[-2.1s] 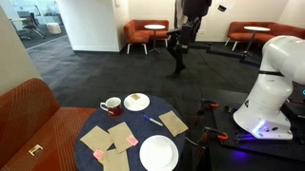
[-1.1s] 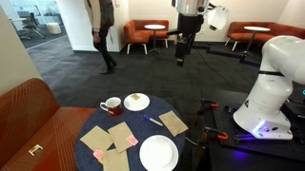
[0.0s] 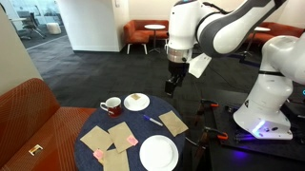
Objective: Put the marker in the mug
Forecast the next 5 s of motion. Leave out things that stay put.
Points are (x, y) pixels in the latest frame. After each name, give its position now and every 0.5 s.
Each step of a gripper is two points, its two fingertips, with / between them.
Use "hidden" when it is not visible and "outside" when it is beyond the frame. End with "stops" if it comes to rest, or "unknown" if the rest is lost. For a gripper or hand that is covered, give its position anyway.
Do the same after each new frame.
blue-capped marker: (153, 121) (153, 121) (153, 121) (153, 121) (153, 121) (153, 121) (153, 121) (152, 119) (150, 114) (146, 105) (138, 99)
gripper: (178, 86)/(170, 97) (174, 97)/(165, 106) (171, 104)/(162, 113) (164, 110)/(154, 119) (158, 111)/(149, 121) (156, 113)/(148, 123) (155, 117)/(150, 122) (154, 119)/(152, 121) (151, 113)/(149, 115) (147, 104)/(145, 106) (137, 97)/(135, 99)

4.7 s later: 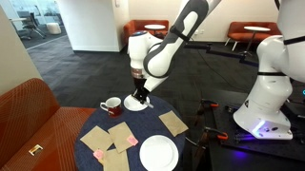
blue-capped marker: (144, 101) (135, 97) (132, 98) (128, 98) (121, 95) (115, 92) (112, 92) hidden hidden hidden hidden
gripper: (144, 101)/(142, 103) (134, 96)/(132, 98) (133, 97)/(131, 98) (127, 97)/(125, 99) (121, 93)/(118, 95) (117, 88)/(114, 89) (115, 86)/(112, 87) (114, 85)/(111, 86) (115, 85)/(113, 86) (115, 90)/(112, 91) (114, 94)/(111, 95)

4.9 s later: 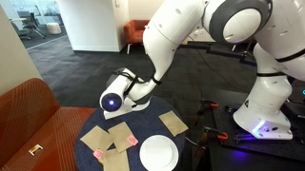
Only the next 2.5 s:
gripper: (114, 93)/(111, 94) (114, 96)/(111, 97) (118, 97)/(109, 100) (119, 90)/(105, 93) (116, 74)/(100, 76) (116, 62)/(100, 63)

